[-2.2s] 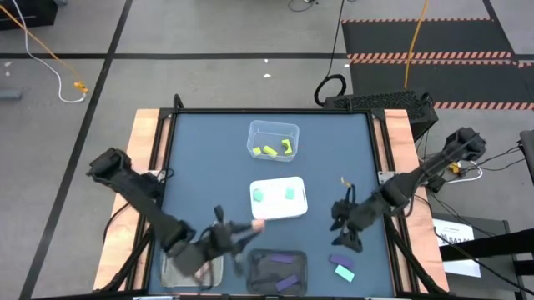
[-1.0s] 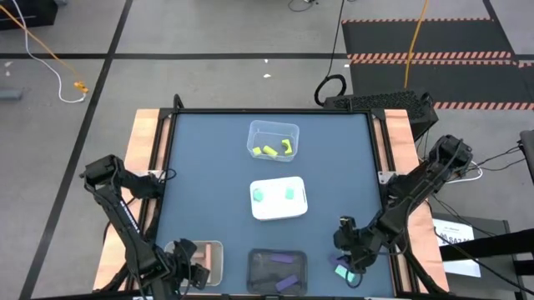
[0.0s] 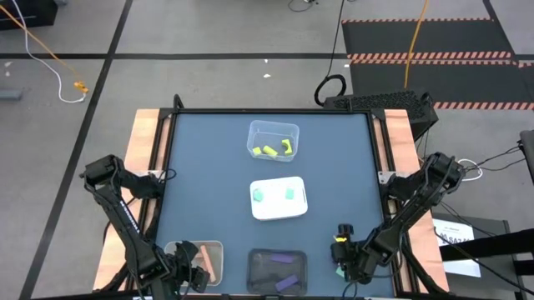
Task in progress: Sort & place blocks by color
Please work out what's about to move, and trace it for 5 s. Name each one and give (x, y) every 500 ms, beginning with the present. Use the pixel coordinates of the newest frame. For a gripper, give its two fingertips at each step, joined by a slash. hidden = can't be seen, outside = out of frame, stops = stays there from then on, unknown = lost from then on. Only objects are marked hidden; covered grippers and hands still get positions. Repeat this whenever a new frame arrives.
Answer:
purple block: hidden hidden (350, 250) (350, 245) (336, 239) (315, 232) (304, 243) (294, 253) (286, 272) (280, 274) (276, 272)
robot's left gripper: (198, 273)/(206, 277) (198, 273)/(206, 277) (199, 272)/(208, 276) (213, 273)/(219, 278) (235, 277)/(236, 289) (250, 257)/(252, 269) (264, 238)/(267, 250) (264, 238)/(267, 250) (263, 238)/(266, 251) (263, 242)/(265, 254) (262, 248)/(264, 260)
robot's right gripper: (335, 257)/(334, 244) (338, 253)/(337, 247) (351, 255)/(353, 239) (354, 251)/(357, 243) (347, 246)/(348, 241) (314, 237)/(314, 231) (305, 233)/(305, 226) (294, 255)/(293, 249) (287, 276)/(286, 269) (293, 284)/(288, 266) (336, 278)/(336, 263)

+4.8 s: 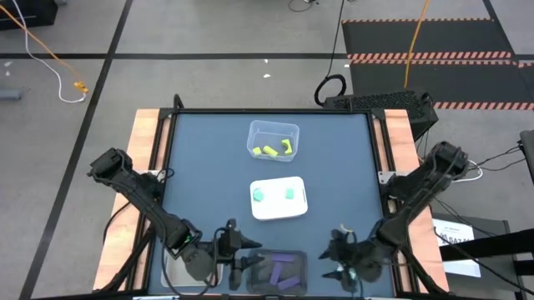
mint green block: (345, 272) (345, 272) (343, 270) (342, 268) (320, 237) (295, 206) (293, 192) (290, 188) (283, 193) (279, 199) (275, 205)
robot's left gripper: (262, 246)/(264, 259) (262, 247)/(264, 260) (261, 247)/(263, 260) (261, 247)/(263, 260) (263, 243)/(265, 256) (269, 227)/(273, 239) (272, 218)/(276, 230) (275, 200)/(279, 211) (271, 191)/(276, 202) (272, 187)/(275, 199) (238, 170)/(243, 180)
robot's right gripper: (320, 277)/(317, 260) (341, 283)/(343, 268) (341, 278)/(340, 263) (342, 267)/(342, 260) (320, 245)/(320, 238) (294, 209)/(295, 201) (290, 200)/(290, 192) (292, 187)/(292, 181) (279, 198)/(280, 188) (279, 195)/(280, 181) (297, 180)/(299, 166)

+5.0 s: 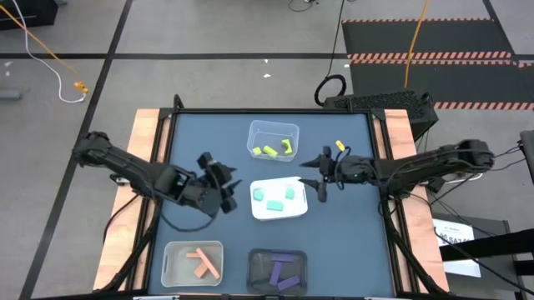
robot's left gripper: (238, 170)/(243, 180) (215, 170)/(221, 179) (205, 171)/(210, 179) (208, 177)/(213, 185) (209, 181)/(213, 188) (214, 196)/(215, 205) (218, 200)/(217, 211) (217, 183)/(218, 193) (210, 158)/(213, 167) (196, 135)/(203, 141) (196, 135)/(203, 141)
robot's right gripper: (297, 180)/(299, 166) (312, 174)/(315, 161) (317, 176)/(320, 165) stops

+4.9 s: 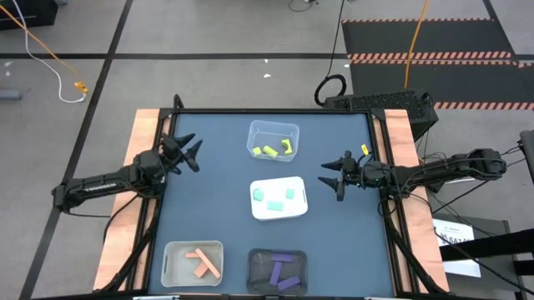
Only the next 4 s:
robot's right gripper: (318, 178)/(321, 166) (318, 178)/(321, 166) (327, 160)/(330, 149) (340, 136)/(346, 128) (347, 124)/(355, 118) stops

